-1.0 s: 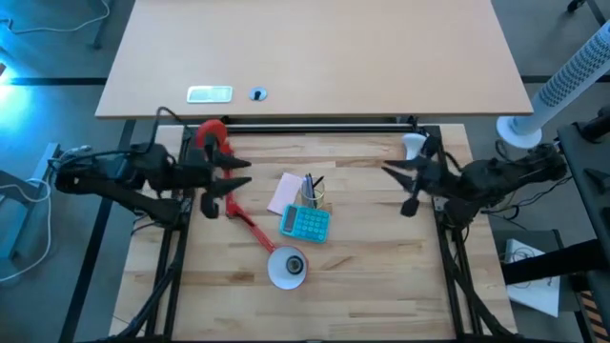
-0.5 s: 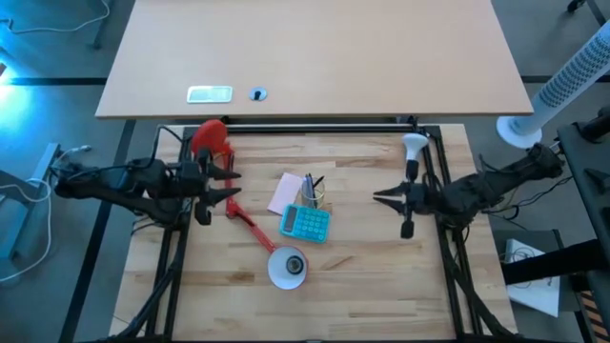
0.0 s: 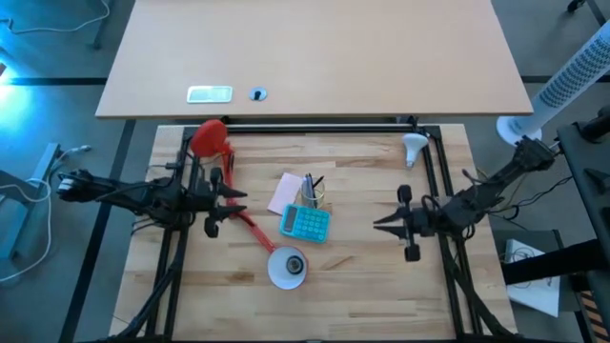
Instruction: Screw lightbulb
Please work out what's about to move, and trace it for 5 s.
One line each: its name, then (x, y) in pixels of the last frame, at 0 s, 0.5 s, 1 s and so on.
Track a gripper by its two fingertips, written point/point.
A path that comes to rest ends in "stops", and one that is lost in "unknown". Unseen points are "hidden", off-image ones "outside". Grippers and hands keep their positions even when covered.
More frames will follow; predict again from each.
left gripper: (248, 194)/(247, 207) (241, 192)/(240, 204) (234, 192)/(232, 205) (234, 201)/(231, 213) (235, 203)/(233, 216) (242, 204)/(238, 217) (248, 208)/(245, 220) (251, 211)/(247, 222) stops
right gripper: (374, 223)/(373, 227) (388, 221)/(388, 225) (401, 216)/(401, 220) (400, 220)/(401, 224) (397, 219)/(397, 223) stops

